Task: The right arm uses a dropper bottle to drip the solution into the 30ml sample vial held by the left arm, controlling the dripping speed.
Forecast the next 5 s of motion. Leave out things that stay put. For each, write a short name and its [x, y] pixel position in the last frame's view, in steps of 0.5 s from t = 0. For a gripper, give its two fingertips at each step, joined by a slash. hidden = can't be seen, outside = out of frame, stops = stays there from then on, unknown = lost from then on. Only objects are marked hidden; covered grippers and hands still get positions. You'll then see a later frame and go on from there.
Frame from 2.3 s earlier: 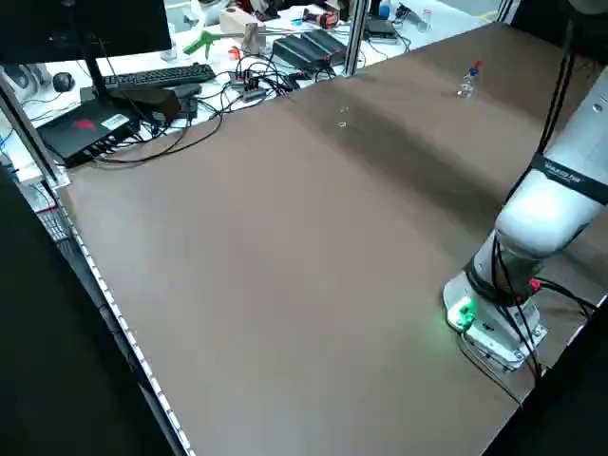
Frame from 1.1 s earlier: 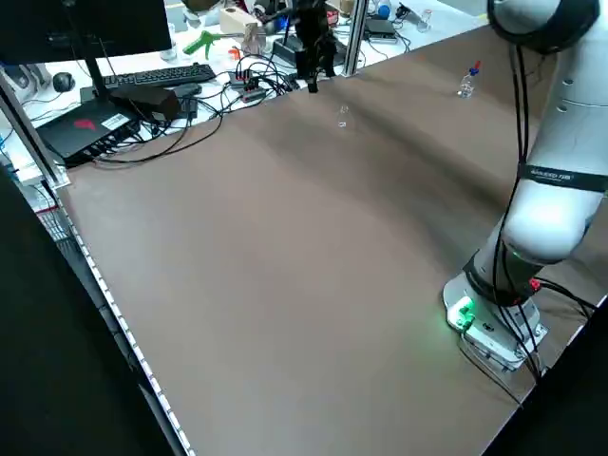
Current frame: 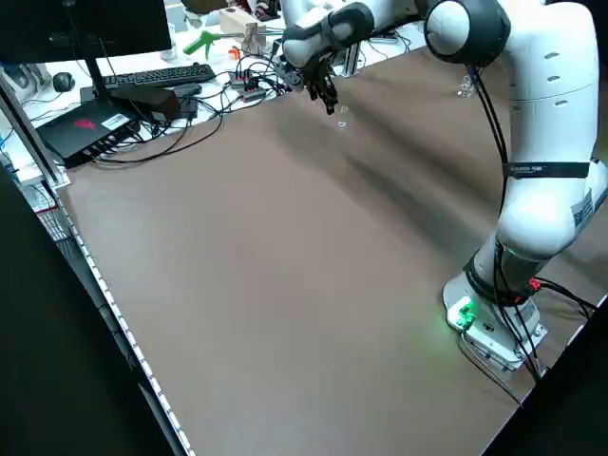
left gripper: [331, 114]/[314, 99] [338, 122]/[322, 108] [346, 130]/[330, 117] [347, 129]/[332, 115] [349, 129]/[334, 113] [349, 128]/[335, 112] [344, 127]/[334, 111] [341, 126]/[333, 111] [342, 126]/[333, 111] [343, 126]/[333, 110] [346, 125]/[336, 109]

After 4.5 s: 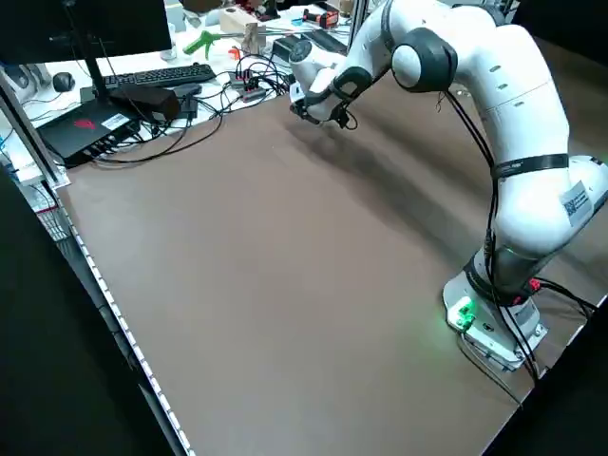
left gripper: [343, 126]/[333, 110] [347, 125]/[336, 109] [349, 124]/[338, 109] [351, 124]/[339, 109] [351, 123]/[340, 111] [349, 122]/[341, 112] [348, 120]/[341, 113] [348, 120]/[341, 113] [353, 117]/[347, 110] [374, 107]/[368, 100] [395, 96]/[389, 89]
right gripper: [477, 50]/[490, 49] [473, 58]/[486, 57] [474, 61]/[484, 60] [475, 63]/[482, 63] [477, 58]/[483, 58] [479, 51]/[484, 51] [480, 44]/[486, 44] [482, 39]/[487, 39] [482, 35]/[488, 35] [480, 32]/[486, 32] [478, 30]/[484, 30]

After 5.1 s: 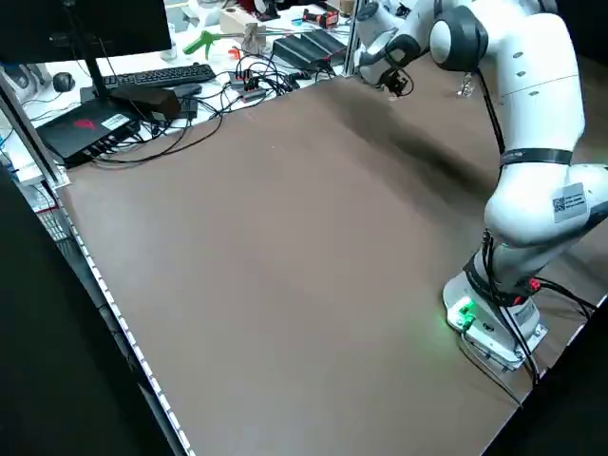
clear glass sample vial: [394, 91] [415, 81] [435, 71] [446, 66] stops
left gripper: [398, 95]/[391, 87] [419, 85]/[412, 78] [439, 74]/[432, 68] [450, 70]/[442, 65] stops
right gripper: [478, 29]/[484, 29] [471, 29]/[476, 29] [464, 28]/[469, 28] [459, 28]/[465, 28] [457, 29]/[462, 29] stops

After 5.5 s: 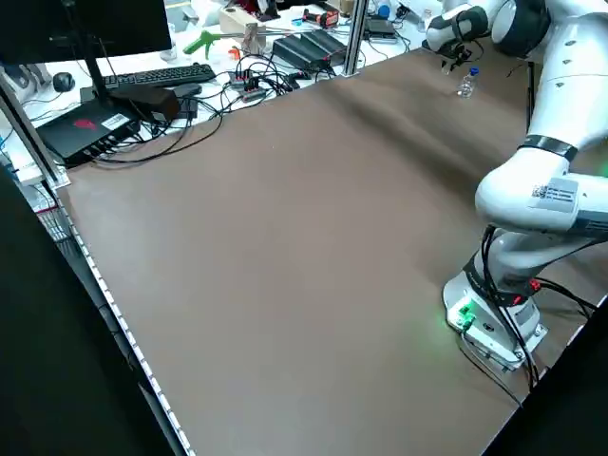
clear glass sample vial: [447, 66] [447, 66] [443, 65] [438, 64] [432, 63] [408, 73] [382, 86] [355, 98] [352, 110] [352, 121] [352, 124]
left gripper: [451, 69]/[443, 65] [451, 69]/[443, 65] [447, 69]/[438, 64] [441, 68]/[433, 63] [436, 67]/[427, 62] [413, 77]/[404, 72] [387, 89]/[378, 83] [361, 102]/[351, 94] [357, 115]/[349, 107] [355, 128]/[348, 119] [357, 132]/[347, 120]
right gripper: [455, 31]/[460, 31] [455, 31]/[461, 31] [457, 29]/[462, 29] [459, 26]/[464, 26] [460, 24]/[466, 24] [466, 25]/[472, 25] [472, 27]/[477, 27] [477, 28]/[483, 28] [481, 31]/[486, 31] stops

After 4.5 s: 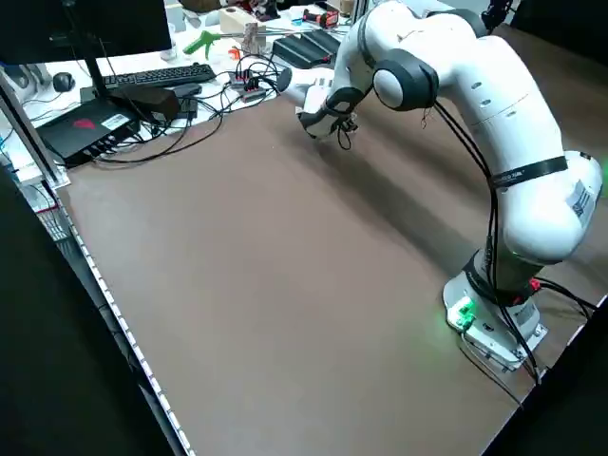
left gripper: [355, 127]/[348, 119] [357, 131]/[347, 120] [358, 135]/[346, 121] [350, 137]/[338, 118] [344, 131]/[333, 111] [341, 126]/[331, 107] outside outside outside outside outside

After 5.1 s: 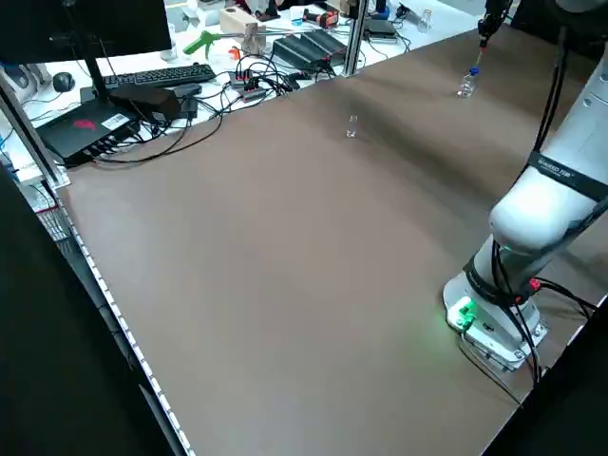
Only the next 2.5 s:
dropper with red bulb: [479, 57] [477, 61] [475, 67] [473, 75] stops

